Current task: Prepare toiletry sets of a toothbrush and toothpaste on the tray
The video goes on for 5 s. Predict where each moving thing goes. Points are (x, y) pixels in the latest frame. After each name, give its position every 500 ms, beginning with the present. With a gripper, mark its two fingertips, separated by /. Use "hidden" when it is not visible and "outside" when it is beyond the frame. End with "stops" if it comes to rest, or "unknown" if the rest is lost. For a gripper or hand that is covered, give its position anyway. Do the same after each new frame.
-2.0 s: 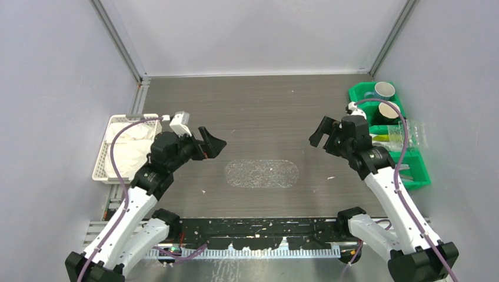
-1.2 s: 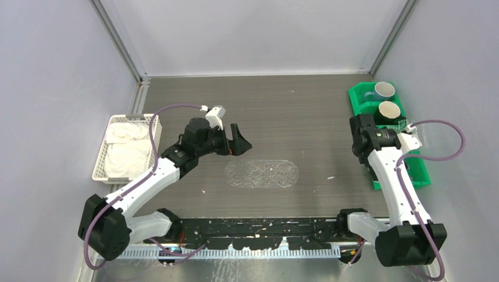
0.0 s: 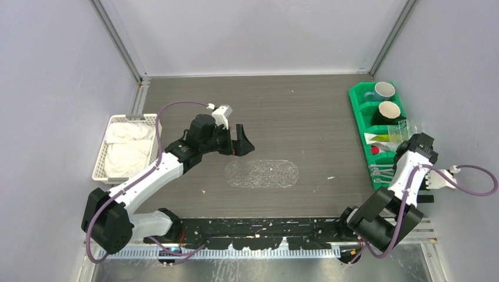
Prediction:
green compartment bin: (388, 134) (388, 134) (389, 134) (389, 133) (375, 121) (347, 108) (334, 105) stops
clear plastic holder: (407, 135) (407, 135) (406, 135) (406, 134) (402, 119) (372, 104) (354, 101) stops
white toothpaste tube with teal cap: (388, 144) (388, 144) (388, 144) (388, 144) hidden hidden hidden (337, 114) stops
grey-blue mug: (382, 92) (382, 92) (384, 92) (383, 91) (377, 80) (345, 68) (321, 67) (317, 69) stops
black mug with cream interior: (388, 113) (388, 113) (388, 113) (388, 112) (379, 99) (350, 87) (330, 84) stops
robot's left gripper: (236, 145)/(254, 147) (235, 147)/(253, 150) (234, 151)/(252, 153) (235, 151)/(253, 154) (233, 153)/(251, 155) (233, 152)/(251, 154) (231, 152)/(249, 154) (230, 153)/(249, 155) (230, 155)/(248, 157) stops
robot's right gripper: (402, 185)/(402, 206) (399, 183)/(400, 196) (398, 185)/(399, 189) (396, 183)/(397, 187) (381, 166)/(383, 168) (356, 146)/(359, 148) (346, 145)/(351, 146) (318, 154)/(318, 154) (313, 144)/(324, 145) (347, 152)/(356, 158) (345, 153)/(354, 161)

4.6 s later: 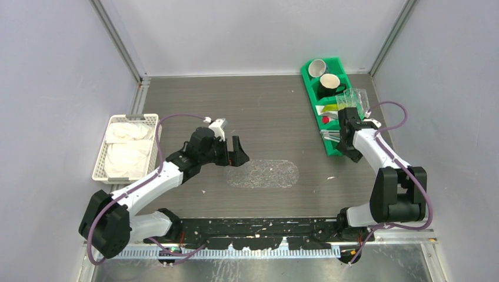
green compartment bin: (334, 106) (334, 106) (334, 106) (333, 106) (330, 107) (301, 116) (256, 130) (252, 129) stops
clear plastic holder: (352, 103) (352, 103) (352, 103) (352, 103) (350, 102) (321, 107) (277, 115) (272, 112) stops
white toothpaste tube with teal cap: (337, 114) (337, 114) (337, 114) (336, 114) (335, 114) (310, 122) (271, 133) (267, 130) stops
grey-blue mug: (317, 69) (317, 69) (317, 69) (315, 69) (308, 71) (270, 90) (213, 119) (209, 123) stops
black mug with cream interior: (329, 85) (329, 85) (329, 85) (328, 85) (324, 87) (291, 99) (241, 118) (235, 122) stops
robot's left gripper: (230, 156)/(249, 158) (230, 157)/(248, 159) (229, 160)/(247, 161) (229, 160)/(248, 162) (229, 161)/(248, 162) (226, 159)/(245, 161) (219, 158)/(239, 160) (216, 157)/(237, 159) (196, 148)/(218, 145) (184, 141)/(205, 134) (185, 135)/(197, 131)
robot's right gripper: (345, 154)/(355, 160) (348, 146)/(357, 154) (347, 144)/(355, 152) (348, 150)/(351, 154) (351, 149)/(353, 152) (330, 146)/(334, 149) (308, 148)/(312, 149) (306, 140)/(310, 140) (307, 138)/(315, 138) (307, 136)/(322, 139) (306, 138)/(321, 141)

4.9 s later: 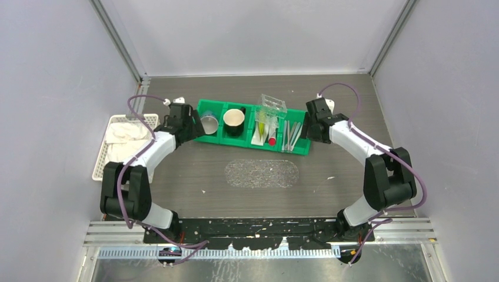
robot's left gripper: (186, 137)/(201, 131) (185, 134)/(194, 130) (193, 135)/(198, 133) (195, 142)/(205, 137) (197, 140)/(203, 138) (190, 142)/(202, 137) (191, 147)/(202, 141) (192, 147)/(206, 141) (205, 127)/(224, 121) (204, 134)/(223, 127) (205, 138)/(224, 131)
robot's right gripper: (307, 137)/(321, 140) (306, 141)/(321, 144) (309, 140)/(323, 143) (311, 135)/(326, 139) (273, 129)/(287, 132) (248, 127)/(260, 127) (271, 117)/(287, 113) (275, 110)/(296, 110) (284, 94)/(302, 102) (279, 101)/(297, 108) (279, 106)/(296, 113)

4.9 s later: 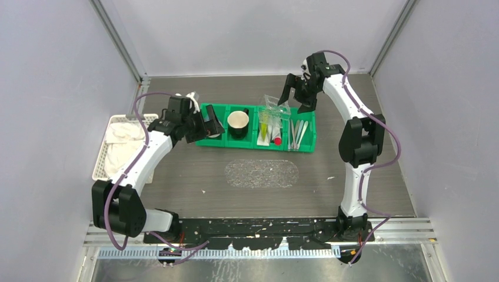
clear plastic holder: (274, 109) (274, 109) (274, 109) (274, 108) (273, 109) (288, 132) (273, 156) (259, 163) (269, 169) stops
robot's left gripper: (205, 137)/(224, 130) (205, 139)/(224, 132) (205, 141)/(223, 134) (205, 141)/(224, 134) (204, 140)/(223, 133) (201, 141)/(220, 134) (200, 144)/(219, 137) (197, 147)/(217, 141) (197, 148)/(217, 142) stops
robot's right gripper: (278, 105)/(296, 113) (282, 107)/(300, 114) (284, 110)/(300, 116) (284, 114)/(287, 116) (281, 110)/(284, 111) (287, 119)/(287, 119) (276, 145)/(276, 145) (263, 161)/(263, 161) (265, 157)/(275, 161) (285, 151)/(293, 154) (305, 171)/(316, 174)

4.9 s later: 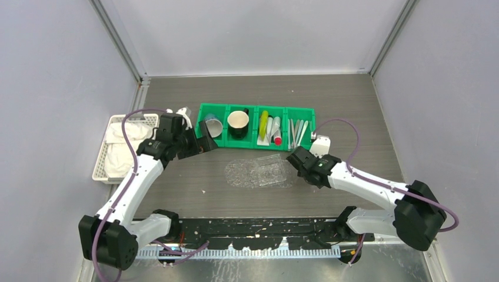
white toothpaste tube with teal cap: (270, 129) (270, 129) (270, 129) (270, 129) (270, 129) (270, 129) (270, 129) (270, 128) (270, 125) (263, 140) (249, 154)
robot's left gripper: (196, 152)/(216, 146) (196, 156)/(216, 149) (196, 157)/(216, 150) (196, 157)/(216, 150) (196, 157)/(216, 150) (196, 157)/(216, 150) (196, 158)/(216, 151) (196, 159)/(216, 153) (196, 159)/(216, 153) (198, 152)/(218, 145) (222, 124)/(238, 116)
robot's right gripper: (306, 170)/(318, 173) (283, 175)/(293, 176) (289, 170)/(298, 171) (295, 154)/(305, 155) (280, 131)/(289, 132) (274, 134)/(281, 136) (272, 134)/(277, 136) (276, 132)/(276, 132) (277, 102)/(277, 102) (276, 137)/(276, 137) (260, 167)/(260, 167)

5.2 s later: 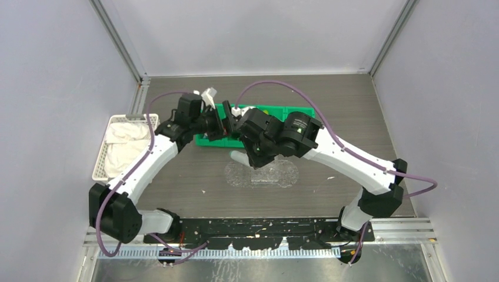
white toothpaste tube with teal cap: (242, 159) (245, 155) (254, 153) (267, 149) (278, 152) (275, 154) (274, 156) (272, 154) (271, 153) (271, 156) (272, 158)
robot's left gripper: (230, 135)/(247, 128) (233, 153)/(250, 148) (231, 152)/(249, 147) (203, 145)/(222, 138) (203, 151)/(222, 144) (203, 152)/(222, 145) (203, 154)/(222, 147) (202, 155)/(222, 148) stops
robot's right gripper: (252, 162)/(252, 162) (257, 152)/(257, 152) (258, 150)/(258, 150) (271, 142)/(271, 142) (282, 150)/(282, 150) (278, 153)/(278, 153) (276, 152)/(276, 152) (275, 149)/(275, 149) (273, 147)/(273, 147) (272, 151)/(272, 151) (272, 153)/(272, 153)

